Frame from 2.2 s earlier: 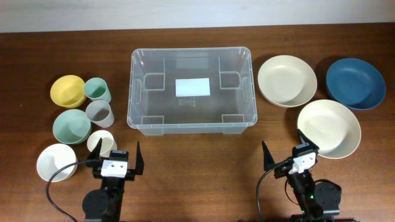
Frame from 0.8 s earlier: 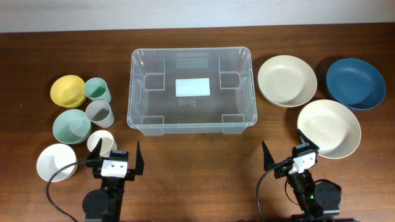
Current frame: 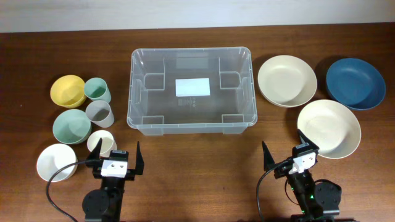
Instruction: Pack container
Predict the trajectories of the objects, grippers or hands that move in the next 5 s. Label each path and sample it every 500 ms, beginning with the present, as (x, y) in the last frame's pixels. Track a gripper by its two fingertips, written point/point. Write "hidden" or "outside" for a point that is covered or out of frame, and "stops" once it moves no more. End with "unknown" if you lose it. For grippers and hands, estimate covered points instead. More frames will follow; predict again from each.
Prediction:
robot's right gripper: (264, 142)/(295, 131) (264, 141)/(295, 131) (272, 134)/(306, 122) (275, 134)/(309, 123) (300, 108)/(330, 123) (337, 124)/(350, 156) (341, 136)/(346, 167) (333, 136)/(338, 164) (331, 142)/(335, 161) (331, 149)/(332, 156) (331, 158)/(331, 158)

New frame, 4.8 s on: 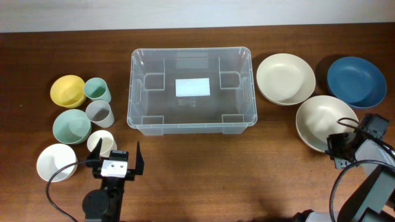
large cream bowl: (327, 124) (331, 128) (312, 83) (220, 72) (182, 63) (174, 71) (167, 87) (168, 91) (169, 94) stops
robot's right gripper: (331, 152)/(331, 152) (338, 156)/(338, 156) (340, 107)/(340, 107) (233, 78)/(233, 78) (210, 60)/(210, 60) (204, 79)/(204, 79) (196, 92)/(196, 92) (194, 95)/(197, 96) (185, 93)/(203, 97) (229, 40)/(259, 50) (295, 59)/(315, 81)

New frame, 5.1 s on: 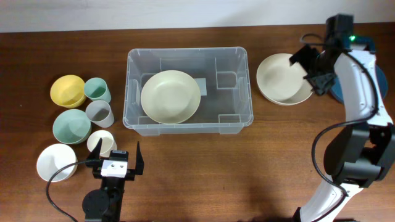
large cream bowl: (286, 79) (286, 79) (285, 79) (283, 77) (278, 77) (291, 45) (253, 20) (176, 63) (170, 75) (170, 84) (170, 92)
robot's right gripper: (291, 67)/(309, 89) (283, 87)/(298, 109) (285, 95)/(292, 106) (286, 98)/(290, 105) (287, 100)/(287, 100) (300, 68)/(300, 68) (261, 31)/(261, 31) (201, 73)/(201, 73) (201, 81)/(201, 81) (195, 87)/(196, 88) (192, 92)/(196, 93)

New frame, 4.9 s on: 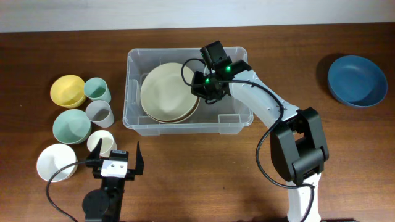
robot's right gripper: (192, 92)/(196, 93) (185, 91)/(201, 96) (192, 70)/(218, 74) (316, 42)/(344, 62) (365, 81)/(381, 107) (359, 91)/(372, 116) (352, 95)/(364, 120) (349, 92)/(362, 116) (349, 91)/(363, 114) (348, 98)/(357, 113) (355, 105)/(356, 107)

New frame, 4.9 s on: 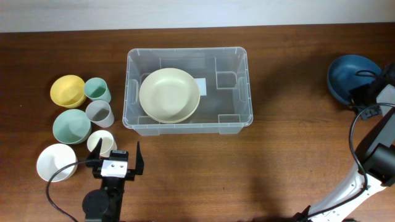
large blue bowl: (355, 80) (345, 78) (286, 73) (226, 69) (167, 64) (169, 76) (170, 88) (170, 91) stops
robot's right gripper: (353, 103)/(355, 108) (355, 100)/(355, 100) (341, 64)/(341, 64) (256, 35)/(256, 35) (197, 70)/(197, 70) (198, 84)/(198, 84) (197, 92)/(198, 92) (190, 93)/(197, 96) (189, 89)/(199, 92) (189, 80)/(202, 83) (198, 82)/(198, 82)

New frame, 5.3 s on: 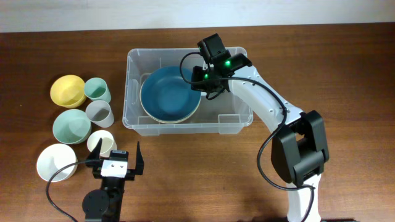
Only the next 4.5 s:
robot's right gripper: (197, 85)/(197, 85) (198, 86)/(198, 86) (198, 82)/(198, 82) (203, 81)/(203, 81) (202, 82)/(202, 82) (199, 84)/(199, 84) (199, 86)/(199, 86) (194, 73)/(194, 73) (183, 58)/(183, 58) (179, 66)/(179, 66)

